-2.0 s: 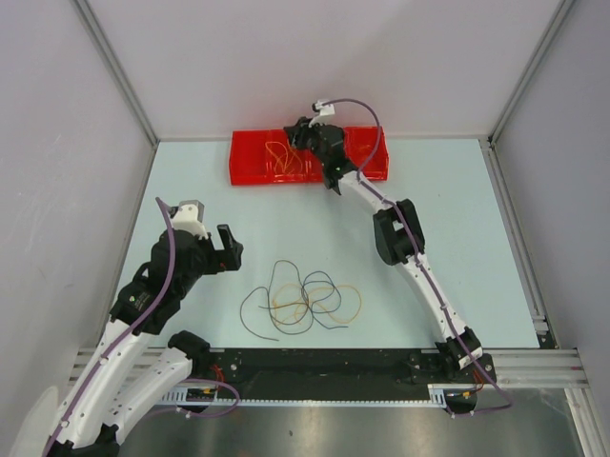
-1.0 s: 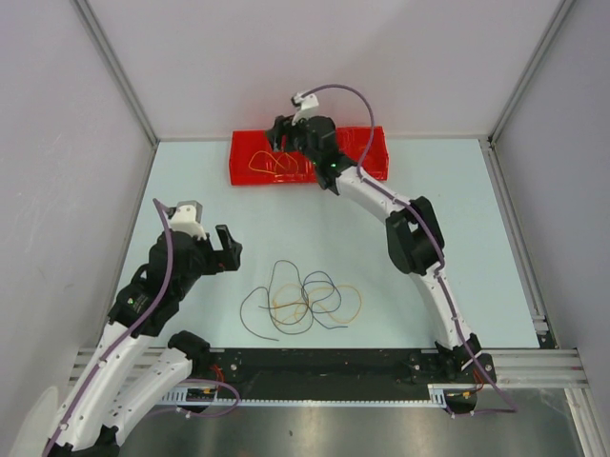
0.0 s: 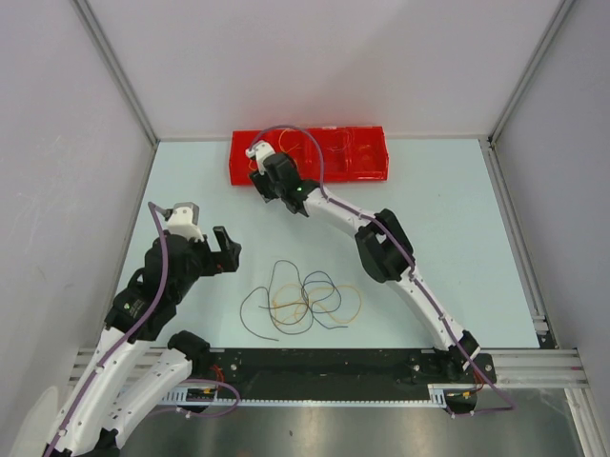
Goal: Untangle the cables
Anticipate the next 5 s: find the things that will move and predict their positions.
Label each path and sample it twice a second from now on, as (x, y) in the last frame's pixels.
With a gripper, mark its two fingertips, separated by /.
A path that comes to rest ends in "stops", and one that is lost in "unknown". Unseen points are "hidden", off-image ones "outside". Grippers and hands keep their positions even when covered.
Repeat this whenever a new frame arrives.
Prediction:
dark brown cable: (279, 303) (279, 303) (279, 303) (279, 303) (279, 303) (279, 303) (279, 303) (279, 303) (279, 303) (278, 304) (283, 285)
robot's left gripper: (205, 247)/(238, 245) (205, 248)/(239, 246) (205, 248)/(238, 246) (204, 248)/(238, 245) (204, 247)/(238, 245) (206, 247)/(239, 245) (238, 259)/(266, 256) (262, 281)/(282, 277) (264, 291)/(280, 288) (270, 291)/(270, 290) (277, 215)/(277, 215)
robot's right gripper: (264, 189)/(278, 178) (258, 177)/(271, 166) (267, 172)/(269, 170) (271, 173)/(271, 173) (274, 172)/(280, 168) (307, 171)/(320, 167) (336, 192)/(349, 191) (339, 209)/(352, 208) stops

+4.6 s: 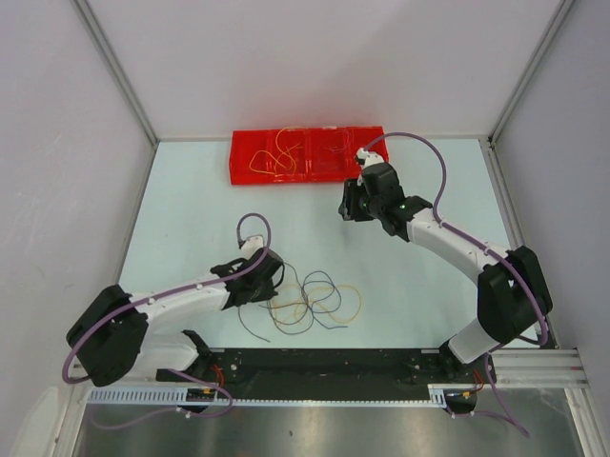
dark brown cable: (278, 304) (285, 279) (291, 260) (299, 267) (313, 283) (312, 295) (310, 295) (307, 295) (306, 283) (304, 264) (273, 201)
robot's left gripper: (269, 291)/(269, 291) (268, 190)/(268, 190) (277, 234)/(277, 234) (288, 238)/(288, 238) (307, 256)/(307, 256) (310, 264)/(310, 264) (307, 265)/(307, 265) (301, 264)/(301, 264) (298, 261)/(298, 261) (273, 239)/(296, 256) (231, 245)/(262, 252)
robot's right gripper: (341, 210)/(352, 209) (341, 208)/(352, 207) (345, 192)/(357, 193) (323, 188)/(333, 190) (321, 216)/(322, 202) (317, 249)/(310, 234) (304, 258)/(303, 254) (304, 259)/(303, 256) (302, 259)/(302, 259) (299, 234)/(299, 234) (275, 160)/(275, 160)

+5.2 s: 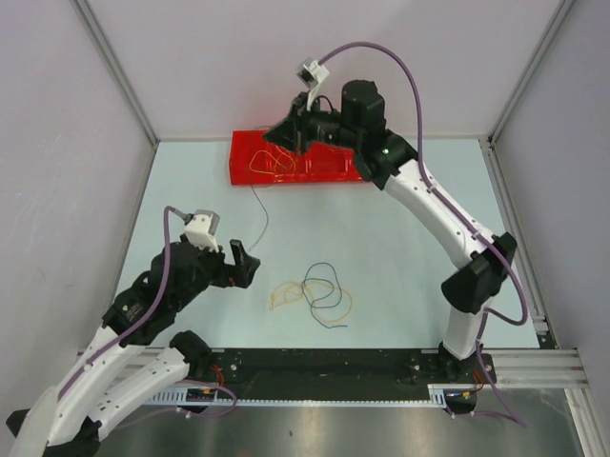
dark brown cable: (261, 183) (249, 148) (248, 134) (248, 120) (248, 108) (246, 132) (246, 152) (246, 160) stops
robot's left gripper: (226, 255)/(258, 259) (191, 252)/(224, 248) (188, 251)/(221, 245) (187, 251)/(220, 244) (188, 250)/(220, 243) (188, 250)/(221, 243) (189, 250)/(221, 243) (189, 251)/(220, 244) (191, 250)/(223, 243) (225, 257)/(251, 253) (270, 287)/(288, 288)
robot's right gripper: (264, 135)/(264, 135) (258, 112)/(258, 112) (257, 88)/(257, 88) (255, 92)/(255, 92) (258, 92)/(258, 92) (258, 120)/(258, 120) (258, 129)/(258, 129) (248, 138)/(261, 134) (274, 143)/(292, 140) (307, 170)/(326, 170) (338, 235)/(356, 235)

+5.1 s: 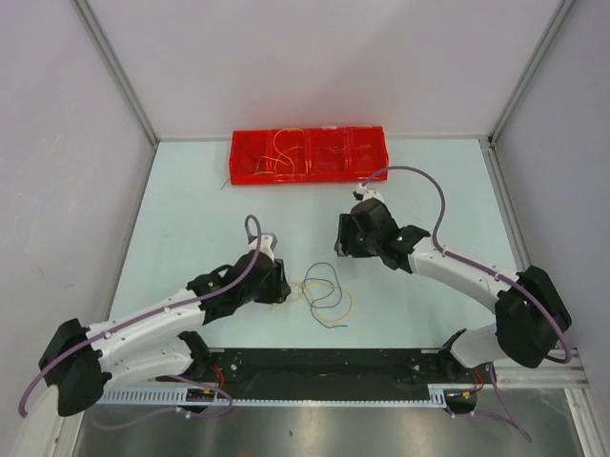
yellow cable: (310, 298) (307, 298) (274, 213) (272, 203) (297, 254) (302, 254) stops
robot's left gripper: (276, 288)/(290, 289) (282, 288)/(282, 288) (267, 183)/(267, 183) (268, 207)/(268, 207) (288, 224)/(288, 224) (293, 228)/(293, 228) (288, 230)/(288, 230) (283, 257)/(283, 257) (286, 254)/(286, 254) stops
robot's right gripper: (336, 247)/(354, 247) (333, 257)/(350, 255) (335, 251)/(352, 250) (343, 226)/(359, 224) (332, 238)/(343, 230) (317, 231)/(326, 222) (304, 237)/(314, 230) (302, 232)/(317, 231) (299, 235)/(312, 236) (293, 226)/(303, 227) (295, 223)/(295, 223)

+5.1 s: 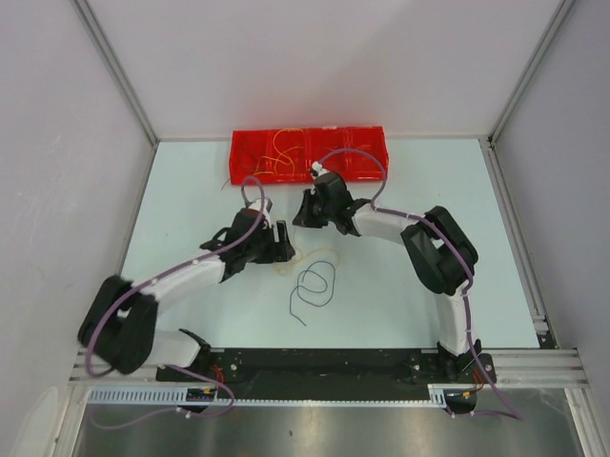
yellow cable: (303, 254) (273, 163) (273, 162) (275, 143) (279, 143) (284, 145) (284, 156) stops
robot's left gripper: (271, 253)/(293, 251) (219, 234)/(251, 232) (198, 252)/(231, 250) (194, 252)/(228, 248) (192, 252)/(226, 247) (190, 252)/(224, 246) (188, 251)/(222, 245) (186, 252)/(220, 245) (186, 252)/(220, 245) (185, 252)/(219, 244) (196, 251)/(228, 246)
robot's right gripper: (294, 222)/(294, 222) (275, 156)/(275, 156) (268, 109)/(268, 109) (278, 91)/(278, 91) (280, 90)/(280, 90) (292, 94)/(292, 94) (288, 121)/(288, 121) (289, 142)/(289, 142) (291, 149)/(291, 148) (281, 134)/(298, 130) (313, 140)/(333, 138)

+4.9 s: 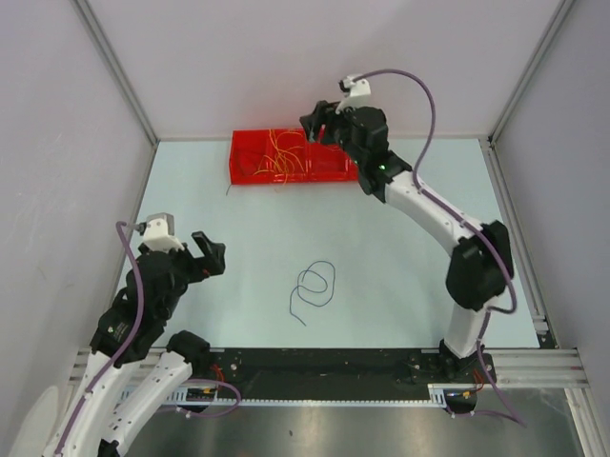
dark blue cable: (313, 288) (313, 288) (313, 288) (313, 288) (313, 288) (313, 288) (312, 289) (309, 292) (307, 295) (305, 296) (289, 288)
robot's left gripper: (188, 251)/(222, 245) (224, 254)/(254, 252) (267, 261)/(293, 263) (276, 264)/(301, 266) (256, 255)/(286, 258) (230, 254)/(263, 259) stops
robot's right gripper: (302, 119)/(322, 116) (328, 200)/(346, 199) (336, 223)/(354, 222) (325, 269)/(342, 267) (323, 289)/(340, 287) (321, 281)/(336, 278) (321, 273)/(336, 268) (316, 276)/(330, 270) (307, 280)/(322, 273) (303, 283)/(318, 275) (301, 276)/(306, 273)

